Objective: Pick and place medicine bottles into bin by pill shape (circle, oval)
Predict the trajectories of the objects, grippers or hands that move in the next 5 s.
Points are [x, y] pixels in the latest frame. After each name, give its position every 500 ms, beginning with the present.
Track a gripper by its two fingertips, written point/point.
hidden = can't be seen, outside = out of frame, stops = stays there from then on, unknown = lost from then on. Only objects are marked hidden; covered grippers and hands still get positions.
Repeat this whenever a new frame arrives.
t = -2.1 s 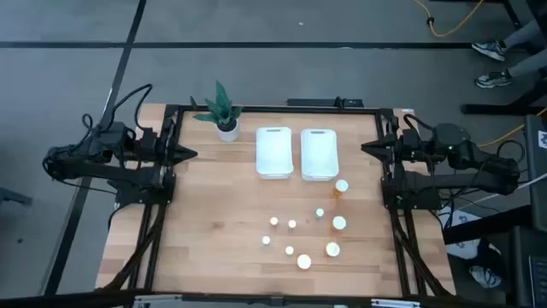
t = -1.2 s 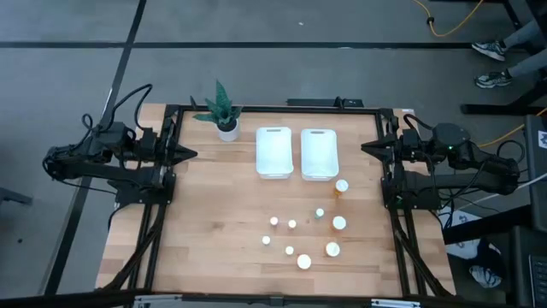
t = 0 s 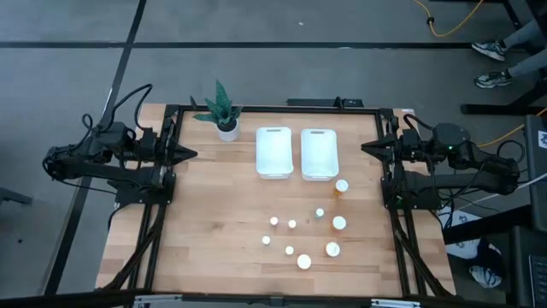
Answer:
robot's left gripper: [199, 154]/[199, 154] [199, 154]/[199, 154] [199, 154]/[199, 154] [199, 154]/[199, 154] [198, 150]/[198, 150] [230, 151]/[230, 151] [254, 165]/[254, 165] [272, 193]/[272, 193] [277, 196]/[276, 204] [276, 199]/[274, 213] [270, 207]/[269, 218]

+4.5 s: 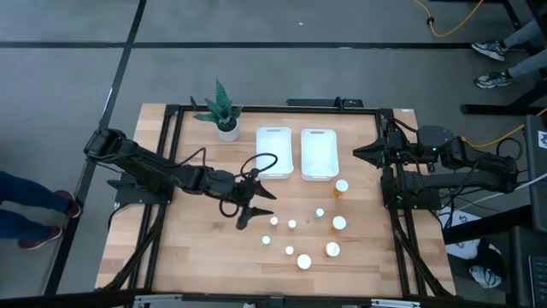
small purple medicine bottle: [273, 222] [273, 222] [273, 222] [273, 221] [273, 221] [273, 212] [273, 169] [279, 138] [279, 138] hidden hidden
robot's left gripper: [276, 199]/[274, 213] [270, 207]/[269, 218] [270, 212]/[269, 223] [276, 216]/[274, 227] [279, 216]/[277, 227] [278, 216]/[277, 224] [277, 164]/[278, 170] [284, 137]/[285, 141] stops

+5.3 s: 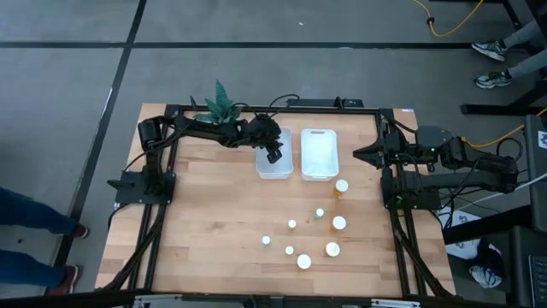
small green medicine bottle: [266, 240] [266, 240] [266, 240] [266, 240] [266, 240] [266, 240] [266, 240] [266, 240] [266, 241] [271, 225] [271, 161]
robot's left gripper: [280, 139]/[282, 145] [284, 133]/[287, 139] [284, 176]/[284, 185] [253, 221]/[252, 230] [250, 229]/[250, 238] [256, 230]/[255, 239] [257, 226]/[255, 241] [269, 232]/[267, 246] [271, 233]/[268, 246] [275, 226]/[274, 231] [273, 152]/[276, 157]

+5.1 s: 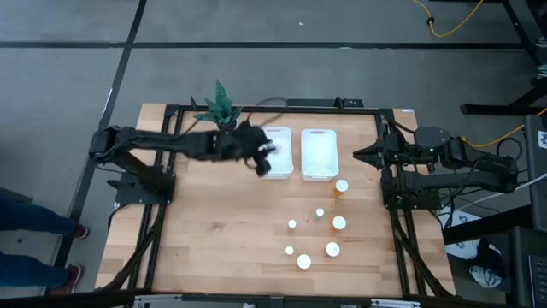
robot's left gripper: [272, 144]/[274, 148] [266, 139]/[269, 142] [268, 141]/[271, 144] [267, 138]/[272, 144] [270, 135]/[275, 141] [279, 165]/[282, 173] [277, 203]/[277, 213] [278, 220]/[278, 229] stops

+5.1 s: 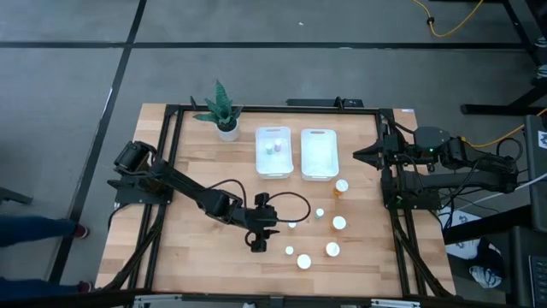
small pale yellow medicine bottle: [292, 225] [292, 225] [292, 225] [292, 225] [292, 225] [292, 225] [292, 225] [292, 222] [291, 193] [282, 153] [284, 154]
robot's left gripper: [280, 221]/[279, 230] [280, 221]/[279, 231] [280, 218]/[280, 227] [281, 218]/[280, 231] [289, 217]/[287, 231] [295, 214]/[293, 229] [296, 216]/[295, 230] [296, 221]/[296, 226] [295, 186]/[296, 191] [282, 150]/[284, 154] [285, 151]/[287, 155]

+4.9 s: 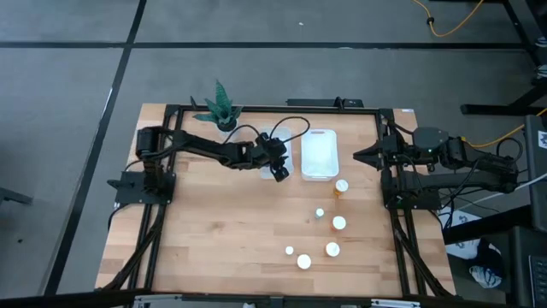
robot's left gripper: [285, 152]/[287, 156] [285, 153]/[288, 158] [285, 150]/[289, 157] [294, 151]/[298, 158] [289, 199]/[290, 209] [275, 219]/[274, 228] [253, 219]/[252, 228] [243, 201]/[242, 210] [231, 172]/[232, 180] [227, 164]/[229, 172] [227, 163]/[229, 171]
robot's right gripper: [353, 158]/[353, 155] [353, 159]/[353, 156] [353, 159]/[353, 156] [353, 159]/[353, 156] [353, 158]/[353, 156] [354, 149]/[353, 147] [350, 147]/[350, 145] [334, 152]/[334, 150] [333, 152]/[334, 150] [333, 152]/[334, 150] [334, 161]/[334, 158]

